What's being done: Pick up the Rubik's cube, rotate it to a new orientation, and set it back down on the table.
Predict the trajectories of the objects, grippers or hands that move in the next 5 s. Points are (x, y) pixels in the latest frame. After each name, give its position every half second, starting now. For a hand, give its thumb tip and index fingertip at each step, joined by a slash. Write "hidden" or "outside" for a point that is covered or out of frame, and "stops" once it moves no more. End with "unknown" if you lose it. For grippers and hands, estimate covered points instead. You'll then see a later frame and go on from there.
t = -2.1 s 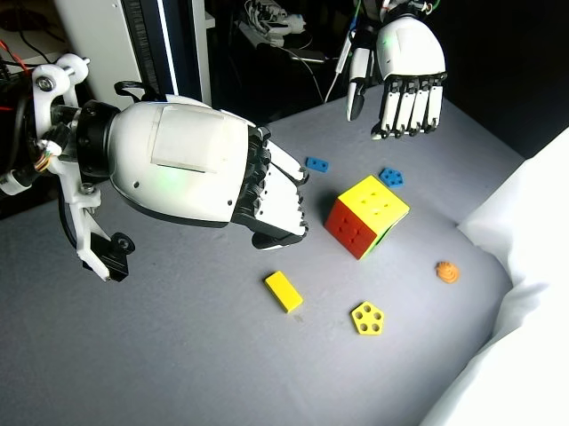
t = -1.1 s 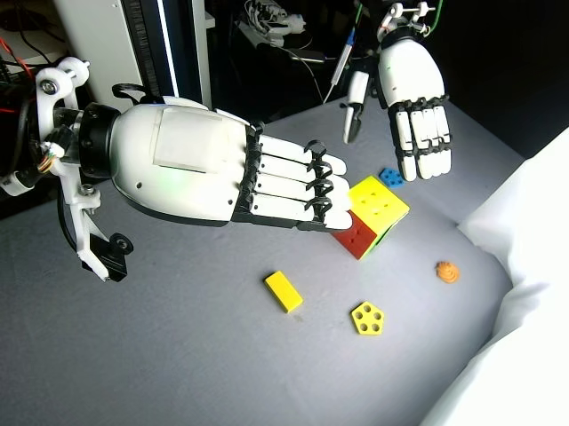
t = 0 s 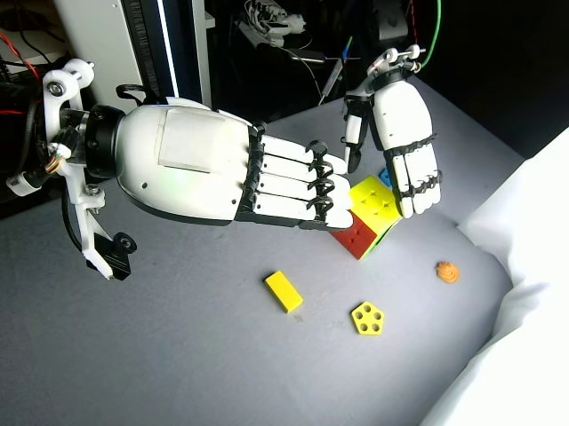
Rubik's cube: (366, 217) (366, 217) (366, 217) (366, 217) (366, 217) (366, 217) (365, 215) (361, 210) (356, 206) (351, 196) (351, 193)
left robot hand: (266, 138)/(347, 166) (265, 139)/(346, 166) (267, 138)/(348, 165) (266, 139)/(345, 167) (266, 139)/(345, 167) (267, 143)/(346, 172) (266, 141)/(347, 168) (263, 127)/(348, 144) (259, 112)/(349, 120) (261, 113)/(345, 116) (271, 130)/(330, 131)
right robot hand: (350, 172)/(407, 216) (350, 182)/(404, 226) (353, 188)/(406, 234) (352, 192)/(405, 239) (352, 195)/(408, 242) (352, 196)/(409, 243) (350, 193)/(406, 241) (346, 185)/(400, 235) (341, 176)/(394, 229) (335, 165)/(387, 221) (333, 163)/(388, 219)

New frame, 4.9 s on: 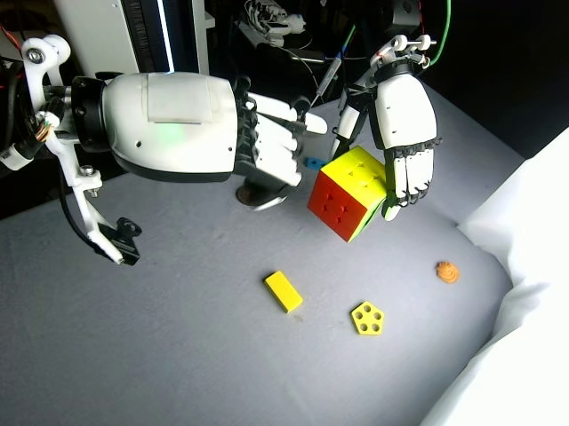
Rubik's cube: (350, 193) (352, 193) (353, 193) (353, 193) (355, 193) (357, 193) (359, 191) stops
left robot hand: (267, 126)/(326, 128) (286, 144)/(343, 145) (291, 149)/(343, 152) (295, 155)/(343, 159) (297, 159)/(341, 164) (295, 161)/(337, 166) (294, 165)/(332, 172) (295, 168)/(331, 176) (297, 170)/(333, 177) (298, 171)/(332, 180) (297, 172)/(329, 182)
right robot hand: (333, 163)/(388, 219) (334, 163)/(389, 219) (335, 163)/(390, 219) (336, 163)/(390, 219) (337, 163)/(391, 218) (338, 163)/(393, 218) (340, 165)/(397, 218) (342, 167)/(400, 217) stops

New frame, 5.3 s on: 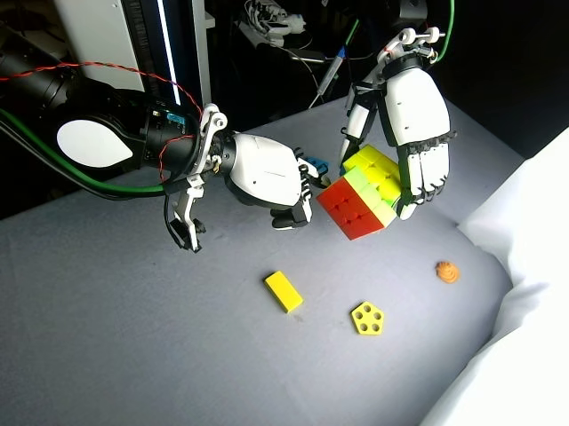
Rubik's cube: (363, 192) (363, 192) (363, 193) (363, 194) (360, 195) (357, 197) (355, 199) (355, 203) stops
left robot hand: (297, 173)/(328, 184) (299, 175)/(330, 185) (301, 177)/(332, 186) (299, 181)/(331, 190) (281, 187)/(322, 211) (263, 193)/(312, 232) (253, 198)/(310, 244) stops
right robot hand: (343, 169)/(403, 218) (343, 169)/(403, 218) (344, 169)/(404, 218) (344, 169)/(404, 219) (341, 170)/(400, 220) (339, 171)/(397, 221) (336, 174)/(392, 222) (336, 180)/(390, 223) (339, 182)/(391, 224) (334, 184)/(398, 226) (324, 183)/(396, 225)

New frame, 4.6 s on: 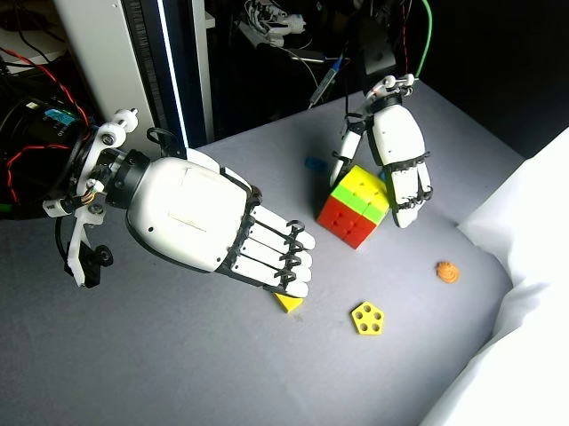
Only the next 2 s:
left robot hand: (256, 201)/(315, 243) (255, 200)/(314, 242) (256, 196)/(312, 236) (255, 197)/(290, 231) (249, 200)/(269, 237)
right robot hand: (332, 185)/(401, 226) (322, 181)/(396, 223) (326, 165)/(402, 208) (324, 138)/(374, 186) (325, 122)/(366, 146)

